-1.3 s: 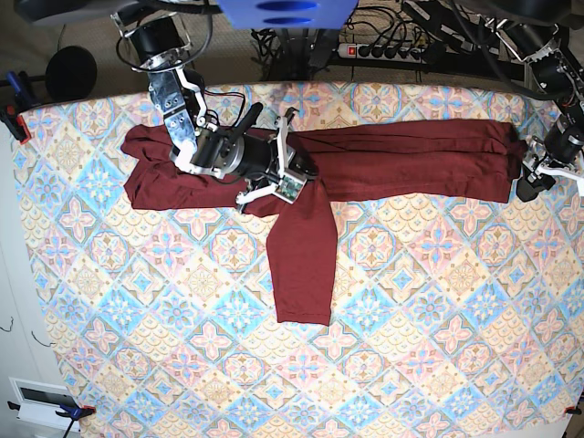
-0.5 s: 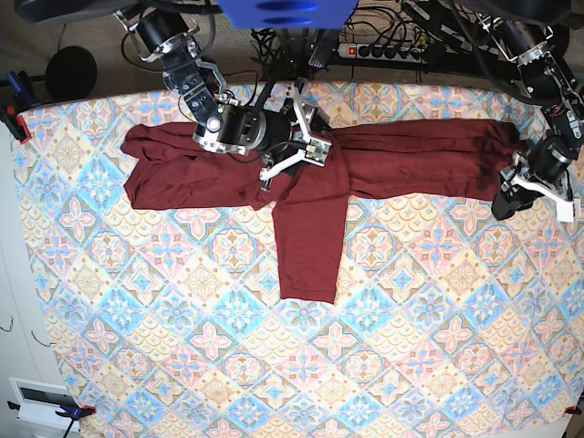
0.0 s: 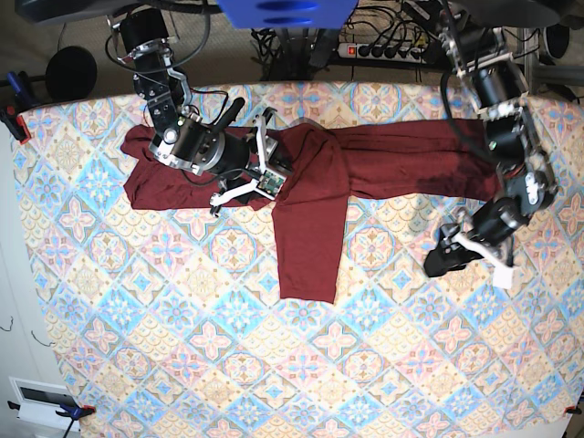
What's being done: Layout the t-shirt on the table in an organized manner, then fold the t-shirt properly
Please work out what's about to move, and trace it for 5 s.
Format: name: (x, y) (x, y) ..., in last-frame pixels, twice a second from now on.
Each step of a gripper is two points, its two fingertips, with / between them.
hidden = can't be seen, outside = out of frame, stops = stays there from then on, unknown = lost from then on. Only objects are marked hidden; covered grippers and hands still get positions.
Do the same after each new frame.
maroon t-shirt: (315, 179) (315, 179) (315, 179) (315, 179) (316, 178) (317, 178) (318, 178) (319, 178) (324, 172) (325, 168) (323, 166)
robot's left gripper: (435, 262)/(417, 265) (347, 264)/(326, 265) (319, 259)/(299, 261) (317, 263)/(317, 263) (341, 263)/(338, 263) (357, 265)/(329, 273) (336, 266)/(327, 269) (347, 264)/(346, 264) (379, 258)/(379, 258) (455, 205)/(455, 205) (493, 164)/(492, 164)
robot's right gripper: (277, 169)/(268, 185) (265, 179)/(255, 194) (254, 187)/(243, 201) (253, 188)/(242, 202) (253, 188)/(242, 202) (254, 187)/(243, 201) (254, 187)/(243, 201) (254, 187)/(243, 201) (254, 187)/(243, 201) (255, 187)/(244, 201) (256, 174)/(245, 188)

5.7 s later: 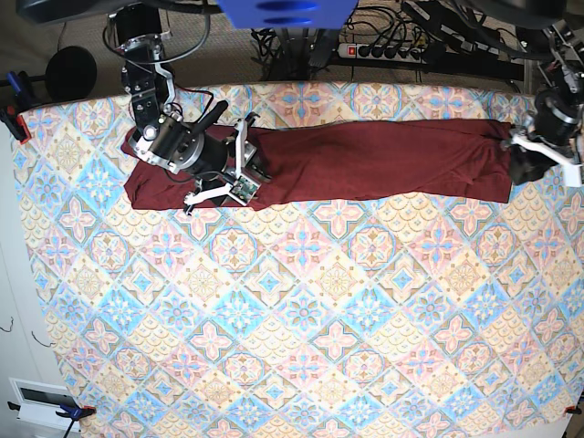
maroon t-shirt: (321, 163) (321, 163) (321, 163) (321, 163) (321, 163) (323, 163) (323, 164) (319, 164) (305, 165) (295, 165) (294, 164)
robot's left gripper: (531, 168)/(518, 171) (539, 158)/(523, 165) (511, 154)/(493, 158) (510, 146)/(491, 150) (482, 144)/(471, 146) (483, 150)/(480, 151) (522, 161)/(519, 161) (449, 160)/(445, 158) (389, 155)/(385, 154) (344, 159)/(340, 157) (410, 183)/(382, 174)
robot's right gripper: (256, 174)/(245, 188) (263, 170)/(253, 184) (263, 170)/(253, 184) (262, 170)/(252, 185) (261, 172)/(251, 187) (262, 175)/(251, 189) (261, 175)/(250, 190) (249, 180)/(238, 194) (194, 200)/(182, 212) (177, 206)/(164, 217) (178, 206)/(165, 217)

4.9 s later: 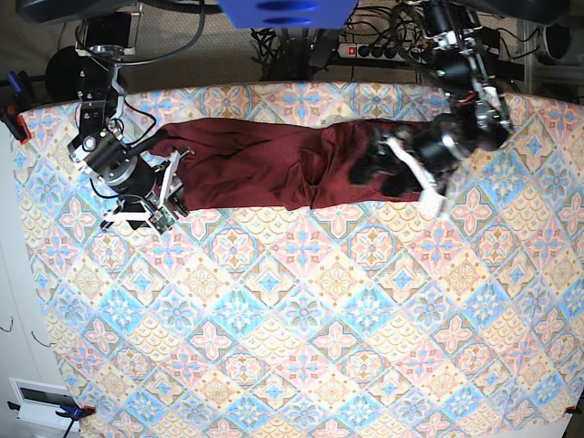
maroon t-shirt: (294, 164) (294, 164) (294, 164) (294, 164) (300, 164) (305, 164) (252, 173) (250, 177) (281, 175) (297, 175) (308, 176)
robot's left gripper: (386, 182)/(358, 170) (442, 172)/(426, 167) (442, 169)/(426, 165) (442, 169)/(426, 165) (442, 169)/(426, 166) (442, 170)/(427, 166) (443, 175)/(427, 172) (442, 176)/(426, 173) (431, 172)/(429, 172) (386, 166)/(385, 166) (364, 170)/(363, 170)
robot's right gripper: (178, 206)/(165, 217) (173, 189)/(159, 199) (171, 178)/(153, 183) (184, 163)/(168, 165) (224, 151)/(209, 154) (227, 157)/(225, 157) (155, 183)/(153, 183) (169, 186)/(167, 187) (245, 187)/(243, 189) (275, 203)/(273, 205) (311, 203)/(309, 206)

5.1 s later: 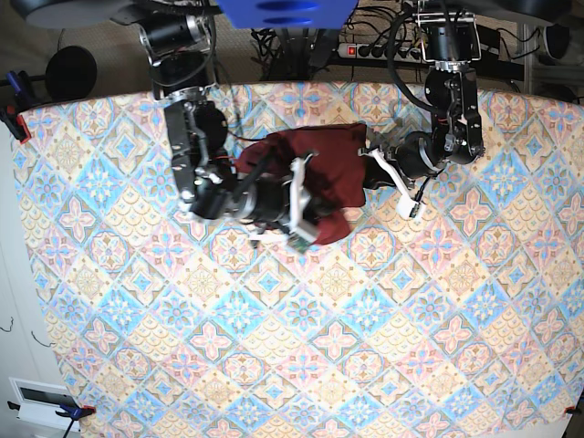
maroon t-shirt: (310, 176) (312, 172) (314, 171) (315, 170) (315, 169) (316, 165) (316, 164) (320, 157) (320, 155) (321, 155) (327, 156)
robot's left gripper: (361, 171)/(360, 171) (360, 171)/(359, 171) (361, 171)/(360, 171) (361, 171)/(360, 171) (367, 172)/(366, 172) (391, 178)/(390, 178) (388, 195)/(387, 195) (367, 160)/(348, 148) (388, 163)/(368, 152) (342, 174)/(325, 165) (389, 184)/(387, 183)
robot's right gripper: (330, 195)/(328, 197) (339, 179)/(329, 201) (270, 189)/(259, 203) (276, 175)/(267, 189) (318, 155)/(312, 171) (331, 131)/(329, 148) (332, 152)/(329, 170) (292, 195)/(284, 211) stops

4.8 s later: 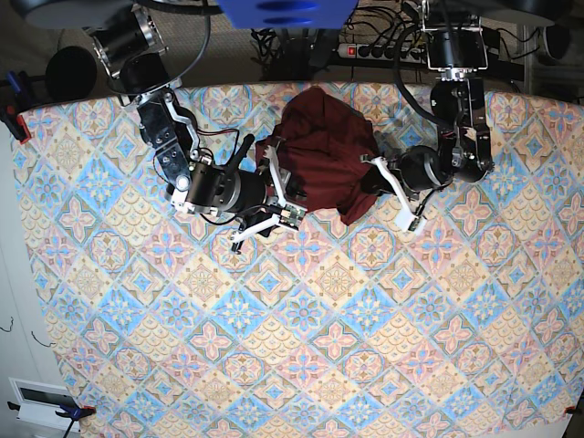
maroon t-shirt: (323, 156) (333, 156) (325, 157) (316, 158) (316, 157) (323, 156) (326, 156) (324, 157) (315, 161) (307, 164) (292, 171)
robot's left gripper: (373, 179)/(371, 179) (381, 185)/(379, 184) (409, 179)/(390, 172) (383, 181)/(368, 176) (321, 171)/(305, 165) (395, 146)/(387, 141) (379, 150)/(372, 145) (343, 102)/(342, 101) (342, 105)/(341, 104) (349, 132)/(349, 132) (330, 173)/(329, 173)
robot's right gripper: (292, 193)/(285, 210) (305, 181)/(299, 197) (298, 161)/(292, 176) (267, 175)/(260, 189) (267, 175)/(260, 189) (267, 174)/(260, 189) (269, 182)/(264, 193) (282, 223)/(280, 227) (275, 221)/(272, 225) (269, 191)/(267, 195) (222, 172)/(220, 176)

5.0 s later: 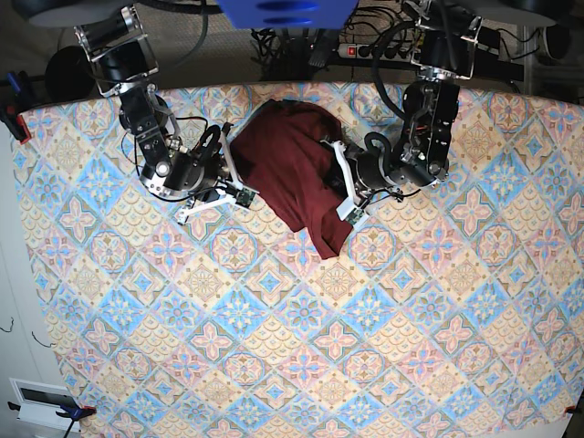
maroon t-shirt: (292, 171) (288, 186) (297, 189) (297, 189) (297, 189) (296, 187) (227, 198) (205, 201) (182, 204) (178, 206) (179, 209)
robot's left gripper: (330, 173)/(329, 173) (318, 206)/(317, 205) (407, 217)/(406, 217) (417, 194)/(416, 194) (426, 194)/(425, 194) (426, 195)/(425, 195) (426, 199)/(425, 199) (425, 199)/(424, 199) (424, 200)/(423, 200) stops
robot's right gripper: (222, 172)/(220, 176) (208, 149)/(205, 153) (240, 160)/(238, 163) (320, 182)/(319, 185) (323, 178)/(321, 180) (319, 177)/(318, 178) (246, 200)/(245, 201) (207, 218)/(206, 220) (210, 216)/(208, 218) (210, 166)/(208, 168) (234, 140)/(232, 142)

